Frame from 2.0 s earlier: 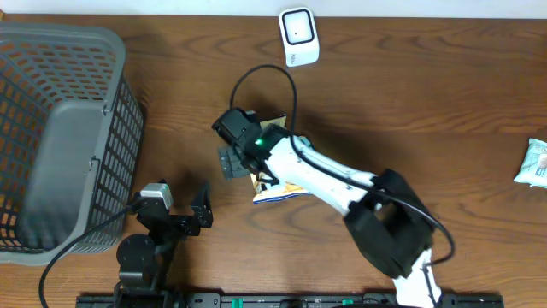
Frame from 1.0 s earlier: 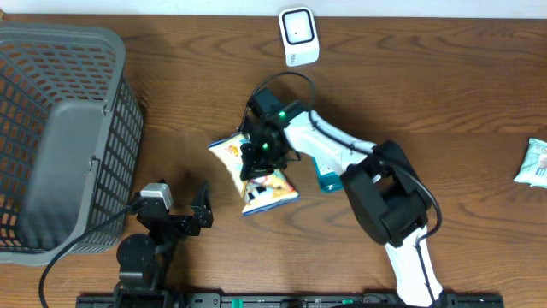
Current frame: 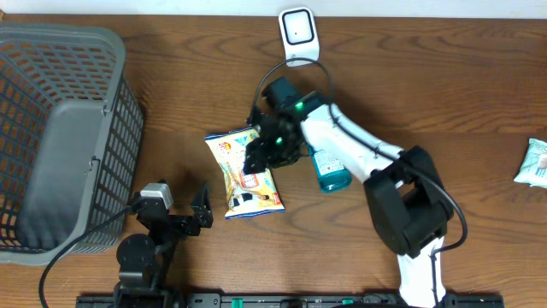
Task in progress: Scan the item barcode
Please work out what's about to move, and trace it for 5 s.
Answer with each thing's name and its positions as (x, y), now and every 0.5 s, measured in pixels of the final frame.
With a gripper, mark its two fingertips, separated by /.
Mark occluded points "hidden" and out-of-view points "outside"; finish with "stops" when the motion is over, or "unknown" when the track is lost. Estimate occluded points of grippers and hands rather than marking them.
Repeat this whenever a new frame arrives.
yellow snack bag: (244, 171) (265, 161) (304, 145) (307, 147) (307, 150) (264, 160) (259, 147) (279, 156) (316, 177) (333, 158) (346, 107)
teal mouthwash bottle: (328, 160) (331, 160) (360, 159) stops
robot's right gripper: (245, 171)/(267, 166) (283, 161)/(283, 161) (280, 126)/(321, 123) (273, 149)/(306, 149) (298, 159)/(301, 159) (259, 168)/(259, 168) (255, 158)/(255, 158) (264, 164)/(264, 164) (314, 205)/(313, 205) (328, 179)/(328, 179) (351, 120)/(352, 120)

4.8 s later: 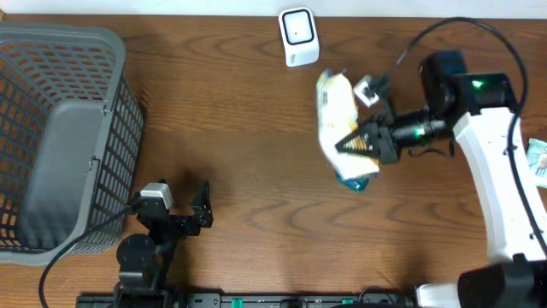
yellow snack bag: (344, 127) (350, 84) (334, 58) (325, 44) (428, 47) (509, 119) (523, 135) stops
pale mint packet: (535, 163) (535, 163) (535, 163) (535, 163) (535, 163) (535, 163) (537, 170) (538, 175) stops
robot's right gripper: (340, 143)/(340, 143) (342, 94)/(342, 94) (318, 55)/(319, 54) (317, 53)/(318, 53) (412, 46)/(413, 46) (507, 112)/(508, 113) (475, 99)/(513, 123) (399, 81)/(435, 102) (365, 114)/(394, 128) (375, 131)/(386, 138) (378, 117)/(386, 120)

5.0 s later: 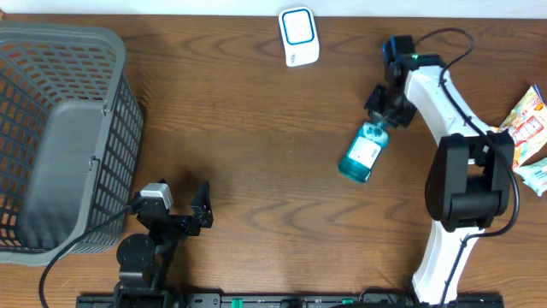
teal mouthwash bottle: (365, 149) (374, 118) (359, 112) (356, 113) (356, 114) (356, 114) (356, 114) (356, 114) (349, 108) (346, 105) (350, 102)
robot's right gripper: (378, 117)/(386, 120) (387, 92)/(395, 96) (357, 98)/(365, 101) (353, 98)/(376, 107) (346, 107)/(387, 85) (348, 114)/(377, 82) (363, 116)/(390, 92) (353, 117)/(378, 92) (343, 113)/(356, 98) (344, 105)/(349, 101) (350, 104)/(357, 99)

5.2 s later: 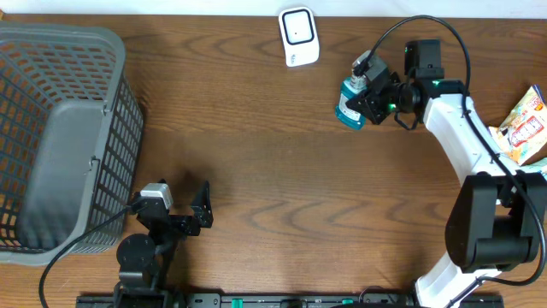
teal mouthwash bottle: (353, 100) (322, 106) (317, 111) (320, 109) (320, 109) (320, 108) (317, 121) (307, 153) (318, 137) (335, 107) (327, 58)
robot's right gripper: (350, 101)/(356, 95) (318, 108)/(325, 102) (309, 108)/(338, 85) (312, 102)/(345, 80) (305, 96)/(340, 75) (310, 97)/(322, 90) (315, 101)/(326, 96) (306, 136)/(313, 131) (304, 151)/(308, 146) (336, 104)/(348, 101) (326, 27)/(339, 22)

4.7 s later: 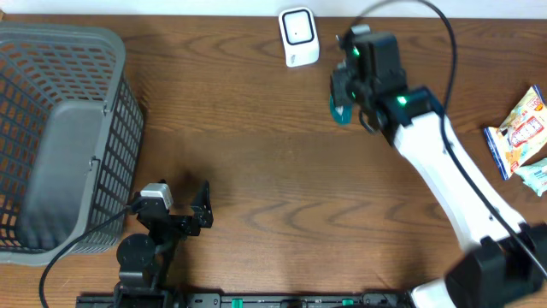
yellow snack bag: (521, 133) (521, 133) (521, 133) (521, 133) (523, 135) (528, 140) (533, 145) stops
teal mouthwash bottle: (342, 96) (318, 32) (309, 29) (299, 32) (315, 34) (383, 66) (452, 98) (493, 117) stops
robot's right gripper: (336, 73)/(349, 70) (306, 7)/(316, 2) (293, 34)/(296, 28) (282, 28)/(285, 21) (289, 28)/(292, 19) (444, 62)/(456, 59) (489, 77)/(533, 88) (541, 53)/outside (512, 220)/outside (509, 235)/outside (452, 196)/(514, 192)

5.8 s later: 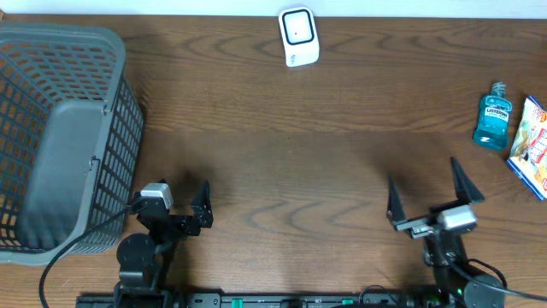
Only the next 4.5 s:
robot's left gripper: (173, 177)/(213, 185) (173, 177)/(213, 185) (173, 177)/(213, 185) (173, 177)/(213, 185) (171, 176)/(212, 184) (153, 176)/(197, 178) stops
robot's right gripper: (390, 175)/(446, 158) (379, 179)/(428, 166) (386, 178)/(434, 170) stops

